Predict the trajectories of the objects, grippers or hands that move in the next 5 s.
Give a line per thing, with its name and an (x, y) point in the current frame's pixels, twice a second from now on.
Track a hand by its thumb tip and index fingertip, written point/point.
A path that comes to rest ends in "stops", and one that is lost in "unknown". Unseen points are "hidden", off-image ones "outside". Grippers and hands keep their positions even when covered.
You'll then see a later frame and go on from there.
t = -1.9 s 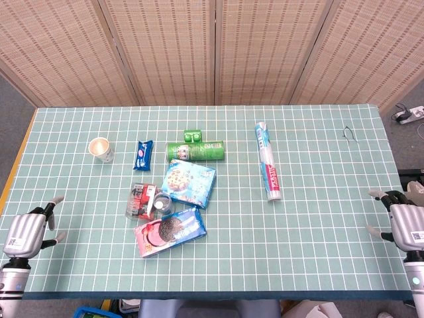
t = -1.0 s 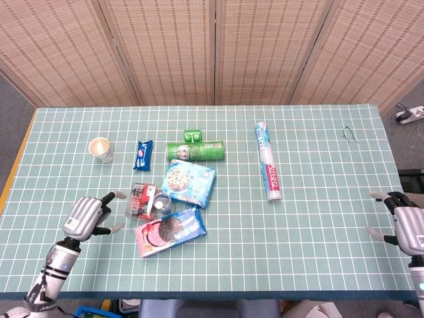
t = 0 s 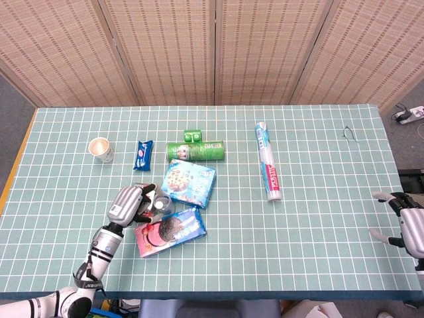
clear test tube with white cap: (162, 207) (162, 207) (162, 207) (162, 206) (162, 204) (153, 202) (136, 202) (125, 201) (115, 195) (114, 194) (103, 190)
left robot hand: (162, 215)/(161, 190) (167, 212)/(166, 193) (170, 206)/(170, 195) (170, 204)/(169, 198) (170, 201)/(169, 195) (161, 198)/(160, 191) (136, 197)/(136, 189) (131, 197)/(129, 191) (119, 187)/(117, 184) (119, 187)/(117, 184) (107, 181)/(105, 178)

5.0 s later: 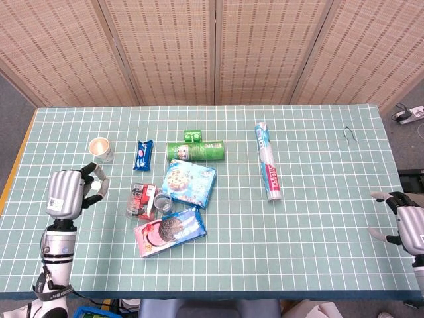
clear test tube with white cap: (103, 190) (122, 193) (152, 195) (157, 192) (156, 193) (156, 194) (156, 196) (155, 199) (152, 201) (157, 206) (157, 205)
left robot hand: (107, 181)/(105, 178) (125, 186)/(123, 183) (157, 190)/(155, 185) (164, 186)/(161, 182) (163, 187)/(161, 184) (163, 188)/(160, 184) (161, 191)/(159, 187) (159, 193)/(157, 189) (158, 195)/(156, 189) (162, 207)/(160, 191) (150, 211)/(146, 185)

